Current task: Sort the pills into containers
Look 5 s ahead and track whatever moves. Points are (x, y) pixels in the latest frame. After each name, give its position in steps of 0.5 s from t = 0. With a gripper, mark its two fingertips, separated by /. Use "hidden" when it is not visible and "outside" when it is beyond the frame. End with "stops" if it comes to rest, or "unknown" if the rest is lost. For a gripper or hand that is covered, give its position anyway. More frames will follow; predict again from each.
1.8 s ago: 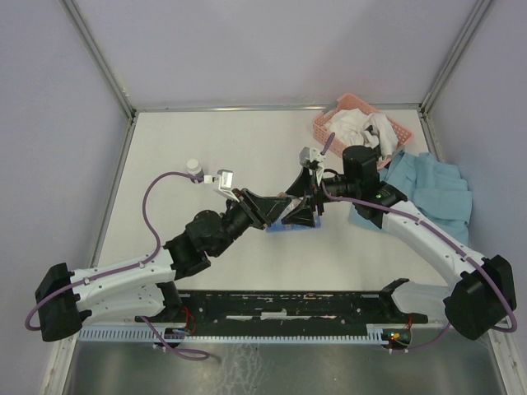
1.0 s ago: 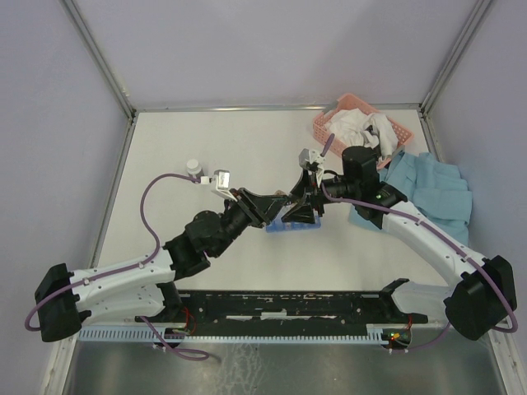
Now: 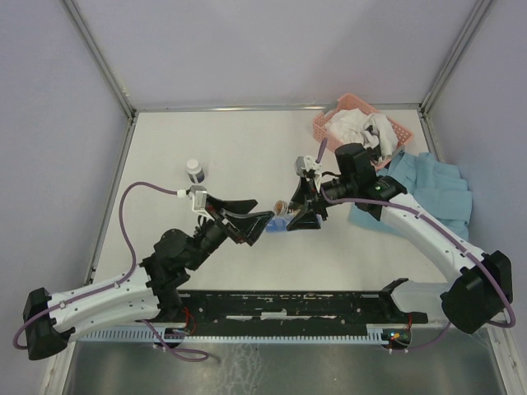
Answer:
clear glass pill bottle: (291, 207) (295, 216) (296, 219) (296, 219) (297, 218) (295, 212) (294, 206) (294, 205) (293, 206) (294, 211) (296, 215)
gold bottle cap: (281, 207) (284, 217) (286, 221) (286, 221) (286, 219) (283, 212) (283, 204) (283, 203) (284, 204) (285, 211) (286, 215)
robot's left gripper: (257, 201)/(272, 211) (261, 210)/(277, 238) (273, 206)/(280, 237) (280, 207)/(285, 234) (287, 213)/(290, 229) (286, 213)/(289, 224) (283, 204)/(288, 205) (278, 204)/(292, 203) (260, 206)/(276, 222) (270, 205)/(282, 234) (282, 202)/(289, 232)
robot's right gripper: (287, 227)/(284, 211) (293, 231)/(290, 214) (296, 235)/(291, 218) (296, 235)/(291, 218) (296, 235)/(291, 217) (294, 233)/(290, 216) (291, 220)/(290, 202) (290, 219)/(290, 203) (291, 221)/(291, 205) (294, 228)/(292, 211) (295, 231)/(292, 214)

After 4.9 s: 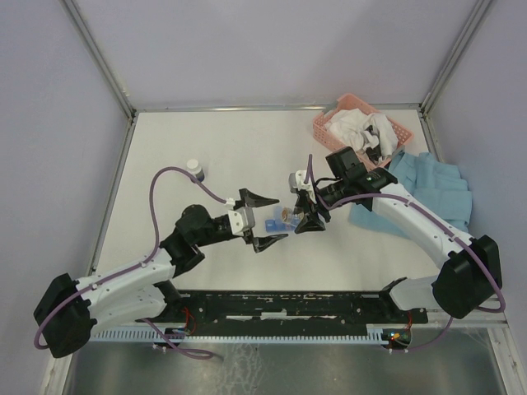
robot's left gripper: (280, 202)/(288, 233) (286, 201)/(292, 227) (288, 208)/(291, 224) (288, 210)/(291, 223) (284, 209)/(291, 210) (282, 208)/(295, 207) (273, 217)/(286, 218) (261, 219)/(273, 246) (279, 197)/(285, 225) (285, 206)/(288, 227) (287, 207)/(289, 226)

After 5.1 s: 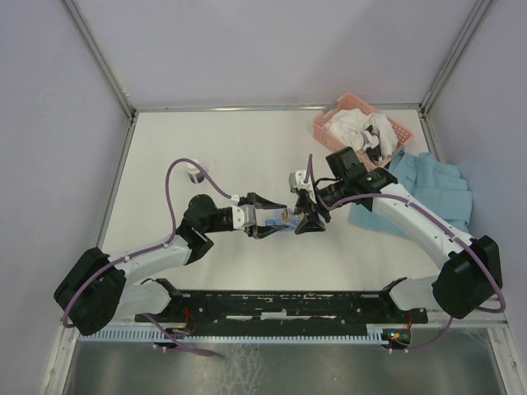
gold bottle cap: (285, 216) (285, 214) (284, 211) (283, 207) hidden hidden hidden hidden hidden hidden (210, 221)
robot's left gripper: (287, 207)/(289, 225) (287, 209)/(289, 222) (284, 208)/(290, 211) (280, 207)/(287, 204) (274, 203)/(279, 198) (246, 205)/(253, 200) (205, 221)/(214, 215) (199, 221)/(207, 214) (201, 218)/(209, 212) (200, 218)/(207, 212) (194, 223)/(210, 208)

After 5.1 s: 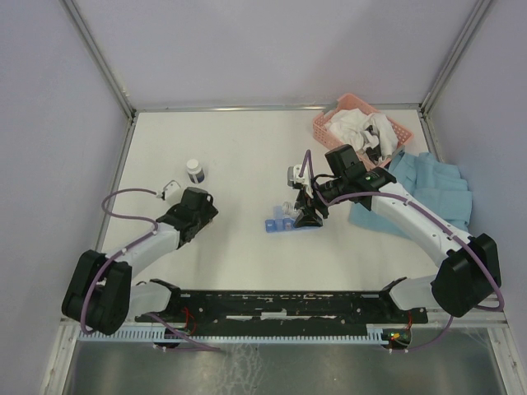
clear glass pill bottle: (294, 209) (294, 210) (299, 196) (340, 157) (388, 121) (364, 137) (340, 153) (318, 177) (300, 214) (296, 216) (295, 217)
robot's left gripper: (194, 224)/(209, 209) (199, 216)/(215, 203) (220, 207)/(235, 207) (237, 200)/(255, 207) (238, 197)/(256, 205) (242, 186)/(262, 195) (238, 178)/(260, 188) (232, 181)/(255, 190) (223, 185)/(246, 192) (210, 187)/(234, 191) (206, 189)/(230, 191)
robot's right gripper: (294, 224)/(293, 208) (294, 225)/(293, 209) (294, 216)/(295, 201) (347, 114)/(359, 105) (368, 123)/(375, 103) (366, 125)/(373, 107) (333, 154)/(340, 137) (302, 198)/(305, 182) (296, 227)/(295, 211) (293, 228)/(292, 213) (293, 231)/(292, 216)

